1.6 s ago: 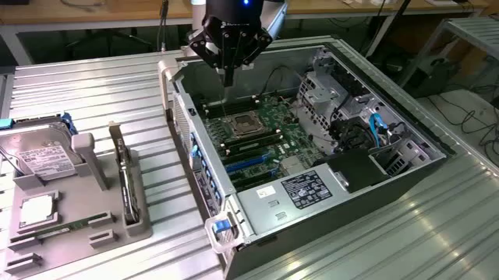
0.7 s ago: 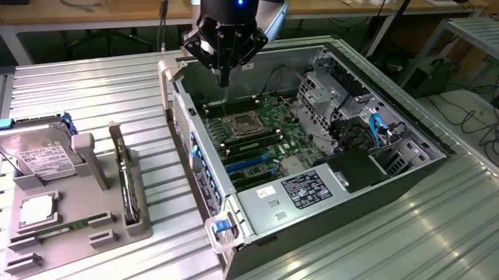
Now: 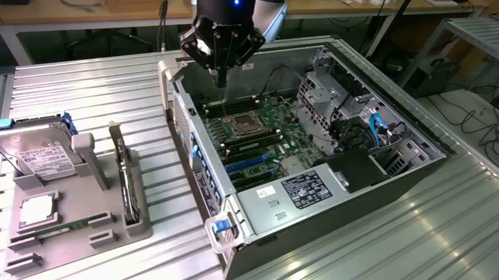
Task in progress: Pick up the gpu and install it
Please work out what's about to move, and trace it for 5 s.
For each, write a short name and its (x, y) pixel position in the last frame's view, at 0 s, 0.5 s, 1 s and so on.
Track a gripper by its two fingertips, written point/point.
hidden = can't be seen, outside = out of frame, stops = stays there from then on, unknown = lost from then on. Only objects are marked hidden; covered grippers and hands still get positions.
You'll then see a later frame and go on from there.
gripper: (221, 85)/(220, 85) (218, 86)/(217, 86) (216, 86)/(216, 86) (214, 87)/(214, 87) (213, 87)/(212, 87) (211, 87)/(210, 87) (208, 88)/(208, 88) (206, 88)/(206, 88) (204, 89)/(203, 89) (201, 89)/(201, 89) (199, 89)/(198, 89)

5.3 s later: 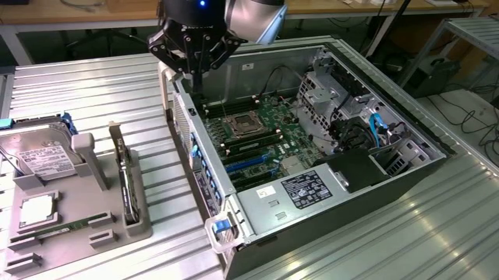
gripper: (197, 90)/(197, 90) (195, 90)/(194, 90) (192, 90)/(192, 90) (190, 91)/(190, 91) (188, 91)/(187, 91) (186, 92)/(185, 92) (183, 92)/(183, 92) (181, 93)/(180, 93) (179, 93)/(178, 93) (176, 93)/(176, 93) (174, 94)/(173, 94)

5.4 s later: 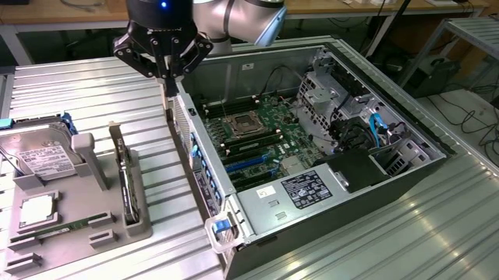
gripper: (172, 94)/(171, 94) (169, 95)/(169, 95) (167, 95)/(166, 95) (165, 95)/(164, 96) (161, 96)/(161, 96) (158, 97)/(157, 97) (154, 98)/(153, 98) (150, 98)/(149, 98) (146, 99)/(146, 99) (143, 100)/(142, 100) (139, 100)/(139, 100)

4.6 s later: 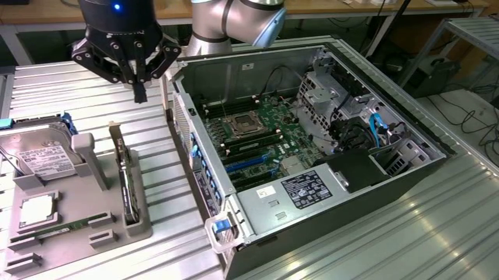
gripper: (142, 100)/(142, 100) (139, 100)/(139, 101) (136, 101)/(135, 101) (132, 102)/(132, 102) (129, 103)/(129, 103) (126, 103)/(126, 103) (122, 104)/(122, 104) (119, 105)/(119, 105) (116, 106)/(115, 106) (112, 107)/(111, 107) (108, 107)/(107, 108)

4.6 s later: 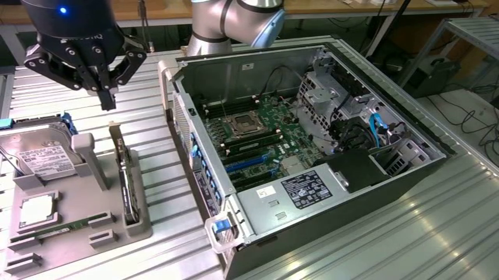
gripper: (111, 107)/(110, 107) (107, 108)/(106, 108) (103, 108)/(102, 109) (99, 109)/(98, 110) (95, 110)/(94, 110) (91, 111)/(90, 112) (88, 112)/(87, 112) (88, 112)/(87, 112) (88, 112)/(87, 112) (88, 112)/(87, 112) (95, 111)/(79, 113)

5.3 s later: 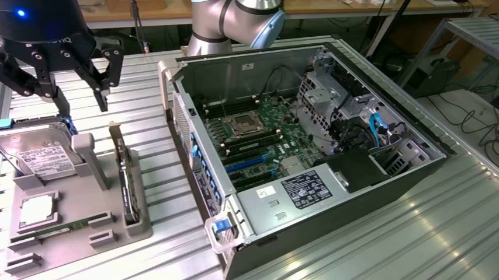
gripper: (100, 110)/(74, 114) (108, 106)/(64, 112) (110, 108)/(65, 115) (112, 116)/(67, 124) (113, 119)/(69, 126) (114, 121)/(70, 128) (114, 122)/(70, 129) (115, 123)/(71, 130) stops

